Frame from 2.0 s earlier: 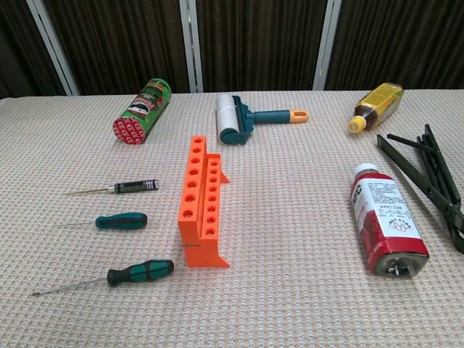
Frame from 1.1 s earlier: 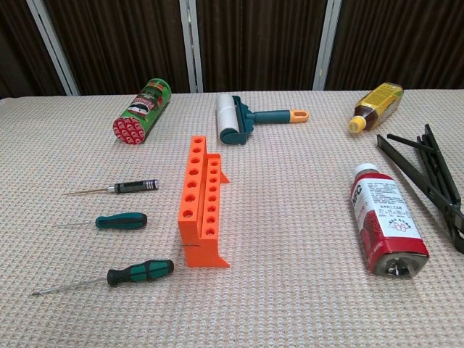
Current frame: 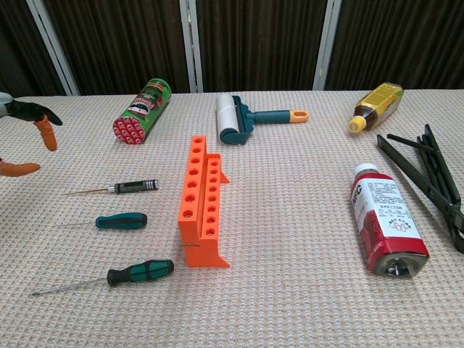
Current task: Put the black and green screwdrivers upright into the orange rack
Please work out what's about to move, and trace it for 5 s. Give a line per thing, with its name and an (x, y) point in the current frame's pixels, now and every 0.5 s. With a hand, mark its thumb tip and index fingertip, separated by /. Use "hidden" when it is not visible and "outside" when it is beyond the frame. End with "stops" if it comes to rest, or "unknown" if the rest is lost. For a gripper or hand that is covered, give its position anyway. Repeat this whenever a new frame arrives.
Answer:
black screwdriver with silver rings: (120, 188) (120, 188) (121, 187) (124, 187) (124, 187) (124, 187) (125, 186) (126, 184) (145, 140) (154, 69) (175, 59)
robot hand with orange fingertips: (38, 167)/(53, 149) (105, 179)/(115, 156) (141, 180)/(146, 170) (148, 180)/(152, 169) (149, 183)/(153, 170) (150, 188)/(152, 175) (152, 189)/(153, 177) (153, 183)/(152, 173) (163, 122)/(160, 112) (160, 32)/(156, 26) (175, 18)/(171, 15)

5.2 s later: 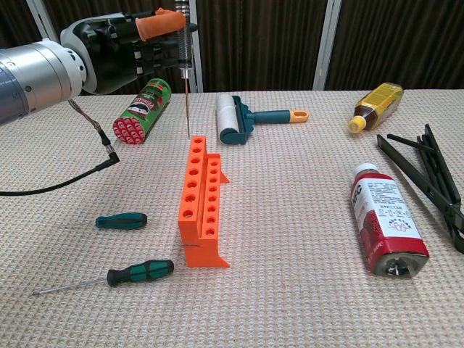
black screwdriver with silver rings: (186, 62) (192, 75) (195, 80) (197, 84) (197, 96) (195, 114) (195, 128) (194, 141) (191, 149) (193, 153) (189, 155)
robot hand with orange fingertips: (183, 20)/(179, 18) (191, 38)/(187, 34) (196, 44)/(192, 40) (200, 48)/(195, 44) (200, 61)/(196, 56) (199, 80)/(195, 72) (200, 97)/(196, 87) (201, 113)/(197, 102) (198, 123)/(195, 111) (199, 127)/(196, 116) (197, 130)/(194, 120)

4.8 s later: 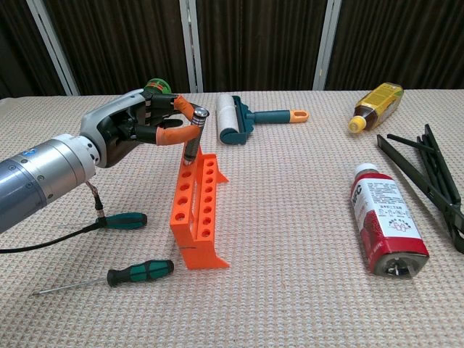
black screwdriver with silver rings: (190, 154) (188, 155) (201, 152) (199, 152) (199, 152) (199, 152) (199, 152) (199, 152) (196, 152) (192, 154) (186, 154)
robot hand with orange fingertips: (198, 130)/(195, 120) (196, 130)/(194, 121) (194, 130)/(202, 112) (166, 82)/(189, 82) (168, 30)/(196, 58) (208, 36)/(234, 72) (233, 59)/(254, 94) (237, 66)/(253, 100) (219, 62)/(233, 95) (202, 59)/(215, 91) (186, 62)/(197, 93)

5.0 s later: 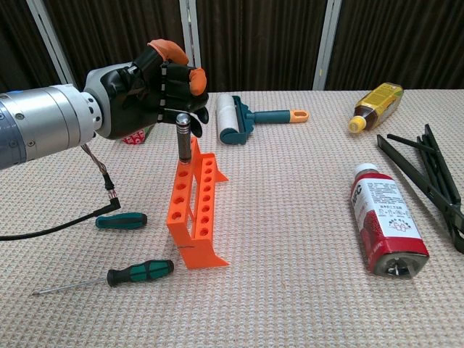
robot hand with orange fingertips: (186, 62)/(197, 93) (171, 48)/(184, 78) (178, 33)/(207, 35) (169, 126)/(188, 58) (186, 150)/(201, 72) (199, 144)/(213, 81) (203, 124)/(215, 82) (221, 115)/(233, 77) (232, 117)/(244, 80) (244, 120)/(257, 81) (244, 105)/(255, 64)

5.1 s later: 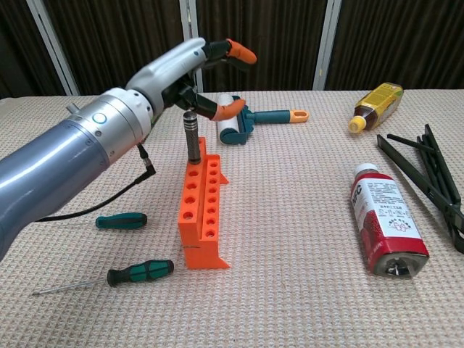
large green and black screwdriver: (117, 277) (117, 277) (117, 277) (117, 277) (117, 277) (117, 277) (118, 276) (119, 275) (120, 270) (122, 236) (117, 158)
robot hand with orange fingertips: (244, 102)/(254, 60) (154, 62)/(173, 60) (82, 180)/(94, 153) (79, 247)/(96, 210) (99, 270)/(115, 238) (118, 276)/(130, 250) (134, 277)/(144, 256) (143, 281)/(151, 261) (146, 276)/(152, 255) (141, 233)/(147, 210) (121, 144)/(122, 118)

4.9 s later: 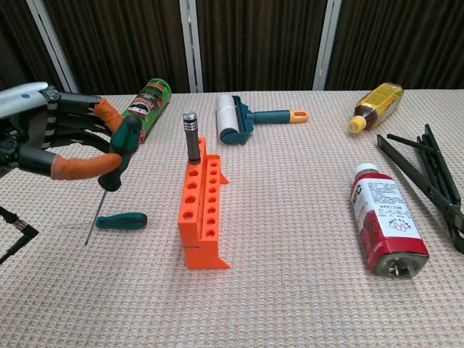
large green and black screwdriver: (113, 170) (133, 109) (183, 112) (197, 113) (194, 118) (190, 131) (193, 144) (192, 162) (190, 172) (186, 171) (180, 221)
robot hand with orange fingertips: (120, 159)/(122, 133) (127, 83)/(125, 58) (183, 94)/(181, 67) (200, 95)/(195, 68) (196, 99)/(191, 72) (191, 110)/(188, 84) (195, 124)/(192, 96) (194, 143)/(192, 115) (192, 154)/(189, 125) (173, 148)/(197, 130) (162, 147)/(197, 123)

